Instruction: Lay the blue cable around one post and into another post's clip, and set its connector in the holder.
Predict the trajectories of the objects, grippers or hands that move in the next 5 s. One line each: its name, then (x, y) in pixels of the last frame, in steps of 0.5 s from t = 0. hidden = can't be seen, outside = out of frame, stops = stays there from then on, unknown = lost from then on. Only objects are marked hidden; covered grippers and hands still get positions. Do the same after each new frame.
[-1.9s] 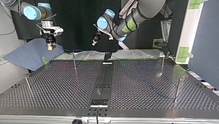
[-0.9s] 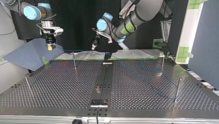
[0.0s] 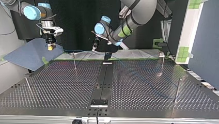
robot's left gripper: (93, 49) (93, 51) (93, 53) (93, 53) (93, 52) (92, 55) (92, 55) (92, 54) (92, 54) (89, 51) (85, 46)

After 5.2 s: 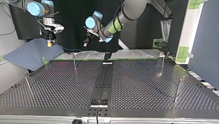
robot's left gripper: (85, 46) (88, 47) (90, 45) (92, 47) (88, 46) (86, 46) (89, 48) (90, 51) (91, 52) (93, 51) (94, 52)
robot's right gripper: (51, 44) (50, 41) (50, 41) (50, 43) (51, 43) (54, 43) (55, 43) stops

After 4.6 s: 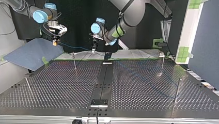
robot's left gripper: (93, 52) (93, 53) (92, 53) (91, 52) (90, 52) (88, 49) (86, 50) (86, 52) stops
robot's right gripper: (56, 43) (56, 43) (56, 43) (55, 43) (56, 43) (54, 41) (53, 43) (56, 44) (55, 47) (55, 49) (58, 49)

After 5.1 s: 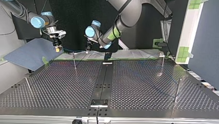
robot's left gripper: (87, 53) (89, 51) (92, 52) (92, 48) (93, 51) (95, 52) (94, 52) (94, 52) (93, 51) (89, 50) (89, 51)

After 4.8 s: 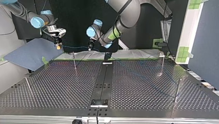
robot's left gripper: (90, 50) (89, 53) (89, 58) (89, 61) (91, 62) (91, 61) (90, 57) (84, 53) (81, 46) (75, 46) (76, 47)
robot's right gripper: (60, 46) (58, 48) (56, 50) stops

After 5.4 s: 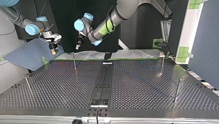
robot's left gripper: (78, 47) (81, 48) (81, 49) (82, 48) (88, 51) (90, 50) (90, 50) (90, 52) stops
robot's right gripper: (55, 51) (55, 51) (55, 51) (56, 51) (57, 47) (57, 45) (54, 47) (55, 47) stops

